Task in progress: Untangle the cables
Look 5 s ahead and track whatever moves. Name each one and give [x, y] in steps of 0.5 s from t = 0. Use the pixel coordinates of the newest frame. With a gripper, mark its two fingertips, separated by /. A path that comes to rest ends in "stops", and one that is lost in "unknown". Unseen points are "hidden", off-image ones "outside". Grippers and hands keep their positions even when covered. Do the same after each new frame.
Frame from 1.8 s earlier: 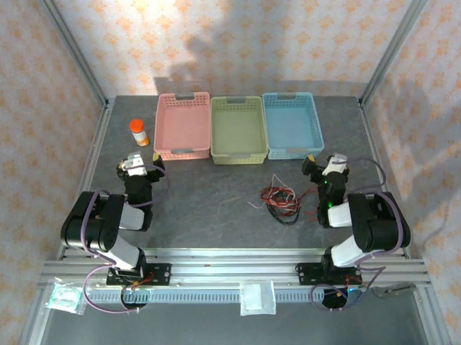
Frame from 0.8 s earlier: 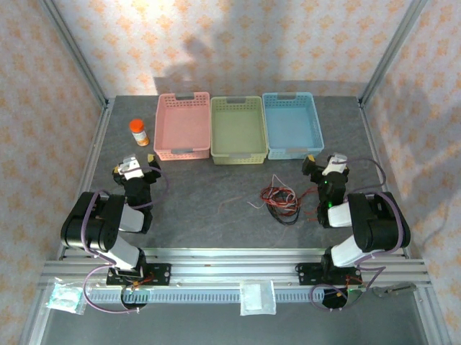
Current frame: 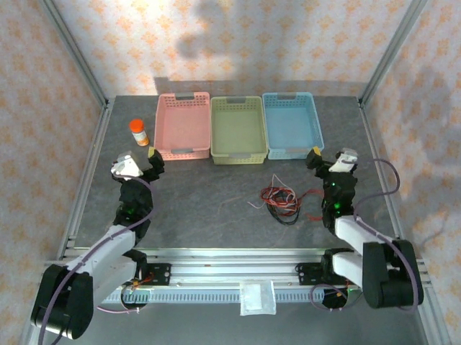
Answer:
red cable: [305, 201] [305, 201] [305, 201] [305, 201] [305, 201] [300, 202] [259, 199] [232, 195] stops
red cable: [274, 197] [274, 197] [274, 197] [274, 197] [274, 197] [267, 198] [226, 199] [198, 201] stops
white cable: [274, 196] [274, 196] [274, 196] [274, 196] [274, 196] [267, 196] [226, 198] [198, 201] stops
bundle of red, black and white cables: [282, 204] [282, 204] [282, 204] [282, 204] [282, 204] [275, 205] [236, 206] [208, 207] stops
robot's left gripper: [124, 158]/[150, 149] [136, 159]/[158, 146] [195, 165]/[220, 160] [231, 180]/[254, 176] [234, 183]/[256, 178] [221, 178]/[243, 170] [197, 176]/[216, 165] [169, 186]/[187, 171] [175, 194]/[198, 185] [175, 201]/[199, 195] [179, 199]/[202, 194]
robot's right gripper: [317, 148]/[342, 154] [325, 140]/[349, 150] [309, 151]/[331, 165] [285, 196]/[307, 205] [285, 194]/[306, 203] [282, 199]/[297, 205] [242, 200]/[256, 203] [209, 198]/[227, 200] [250, 168]/[272, 173] [255, 181]/[270, 183] [251, 185]/[262, 186]

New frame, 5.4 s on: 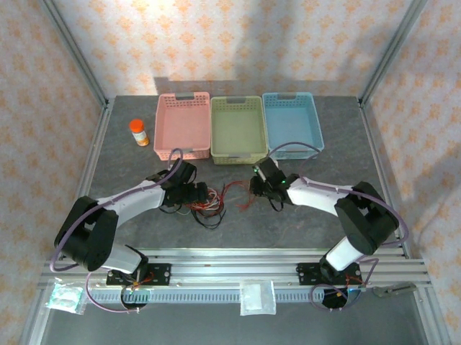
red cable: [230, 193] [231, 193] [232, 193] [232, 193] [233, 186] [238, 172] [246, 162] [268, 147] [283, 139] [295, 138] [298, 136]
red cable: [198, 201] [199, 201] [199, 201] [200, 201] [200, 200] [200, 199] [199, 198] [201, 199] [201, 199] [207, 202] [208, 203]
white cable: [200, 201] [200, 201] [201, 201] [201, 201] [202, 199] [204, 197] [205, 197] [207, 199] [207, 199] [211, 203] [212, 203]
bundle of red, black and white cables: [209, 206] [209, 206] [209, 206] [210, 206] [210, 205] [211, 200] [212, 196] [214, 197] [215, 197] [220, 203] [221, 205]
robot's left gripper: [180, 199]/[203, 194] [180, 198]/[203, 194] [182, 199]/[204, 195] [181, 200]/[204, 195] [180, 200]/[203, 195] [180, 200]/[204, 196] [180, 200]/[204, 197] [180, 200]/[204, 197] [180, 200]/[204, 197] [190, 201]/[214, 201] [189, 179]/[215, 177]
robot's right gripper: [254, 185]/[262, 186] [255, 188]/[262, 189] [252, 191]/[259, 192] [255, 192]/[257, 192] [257, 178]/[257, 178] [259, 154]/[259, 154] [270, 142]/[270, 142] [288, 127]/[288, 127] [306, 119]/[306, 119] [317, 119]/[317, 119] [321, 118]/[321, 118]

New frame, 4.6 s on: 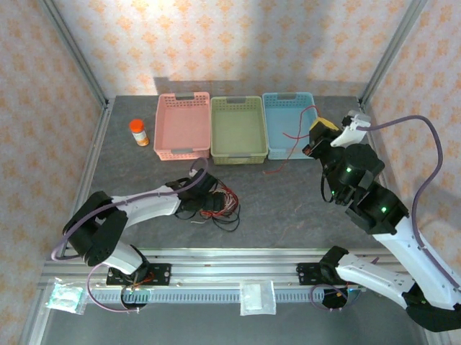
red cable: [297, 138] [298, 136] [303, 117] [297, 103] [297, 115] [294, 127] [290, 133] [287, 132] stops
robot's left gripper: [194, 201]/[218, 201] [189, 175]/[215, 172] [211, 143]/[236, 139] [239, 122]/[262, 118] [247, 124]/[268, 119] [244, 137]/[265, 133] [242, 135]/[264, 130] [242, 134]/[264, 129] [233, 139]/[257, 134] [199, 178]/[223, 173] [184, 196]/[205, 192]
robot's right gripper: [319, 120]/[319, 120] [323, 114]/[323, 114] [322, 90]/[322, 90] [321, 71]/[321, 71] [314, 85]/[314, 85] [304, 106]/[304, 106] [296, 126]/[296, 126] [286, 121]/[295, 125] [284, 110]/[298, 114] [264, 164]/[277, 165] [235, 194]/[251, 191]

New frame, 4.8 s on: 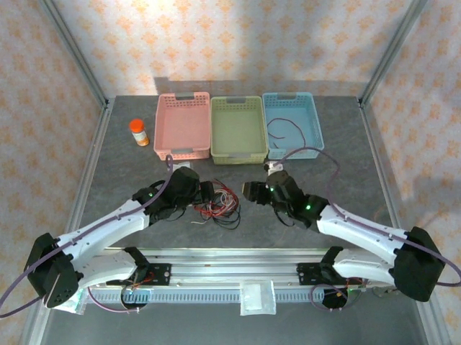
red cable: [207, 203] [207, 203] [207, 203] [207, 203] [208, 202] [213, 195] [217, 189] [219, 184] [220, 181] [222, 174] [223, 159]
white cable: [212, 203] [212, 203] [212, 203] [212, 203] [212, 203] [216, 201] [219, 199] stops
robot's left gripper: [187, 192]/[209, 189] [171, 198]/[189, 187] [176, 195]/[189, 182] [175, 202]/[185, 187] [171, 202]/[181, 188] [171, 205]/[183, 192] [183, 199]/[196, 190] [197, 194]/[212, 185] [201, 185]/[218, 176] [205, 187]/[221, 178] [204, 188]/[220, 179]
robot's right gripper: [247, 185]/[261, 185] [220, 204]/[233, 195] [207, 210]/[213, 198] [206, 213]/[211, 202] [207, 211]/[210, 205] [206, 201]/[206, 201] [217, 181]/[217, 181] [216, 175]/[216, 175] [217, 171]/[217, 171] [217, 160]/[217, 160] [224, 144]/[224, 144]

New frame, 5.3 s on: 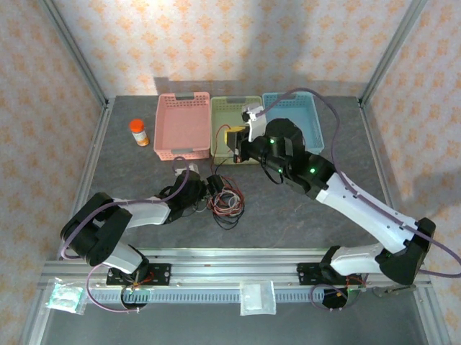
red cable: [223, 149] [236, 135] [248, 121] [268, 113] [285, 109] [284, 117] [282, 125] [281, 128] stops
robot's left gripper: [203, 190]/[220, 181] [203, 190]/[220, 182] [203, 189]/[220, 182] [199, 186]/[218, 177] [194, 153]/[217, 148] [229, 137]/[251, 133] [249, 154]/[271, 153] [244, 155]/[267, 153] [240, 155]/[262, 153] [223, 168]/[245, 166] [190, 186]/[209, 180]
robot's right gripper: [227, 132]/[227, 132] [240, 118]/[240, 118] [257, 101]/[257, 101] [279, 89]/[279, 89] [297, 83]/[298, 83] [310, 86]/[310, 86] [297, 103]/[297, 103] [290, 127]/[295, 129] [290, 119]/[306, 126] [281, 131]/[295, 133] [250, 165]/[263, 162]

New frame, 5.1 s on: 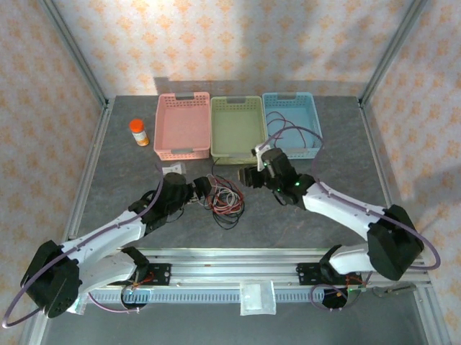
white cable: [218, 191] [218, 191] [218, 191] [218, 191] [218, 189] [220, 185] [220, 176] [220, 157] [223, 148] [233, 142] [236, 141]
robot's left gripper: [189, 187]/[207, 181] [187, 192]/[202, 184] [188, 194]/[202, 186] [189, 194]/[203, 186] [191, 195]/[205, 187] [202, 191]/[217, 184] [200, 193]/[217, 186] [203, 194]/[220, 188] [203, 194]/[220, 188] [194, 181]/[211, 175] [191, 152]/[210, 150]
robot's right gripper: [243, 171]/[255, 168] [222, 186]/[231, 180] [219, 188]/[225, 182] [221, 187]/[223, 186] [223, 181]/[223, 181] [223, 176]/[223, 176] [222, 168]/[222, 168] [223, 155]/[223, 155] [227, 144]/[227, 144] [235, 140]/[235, 140] [240, 138]/[240, 138]

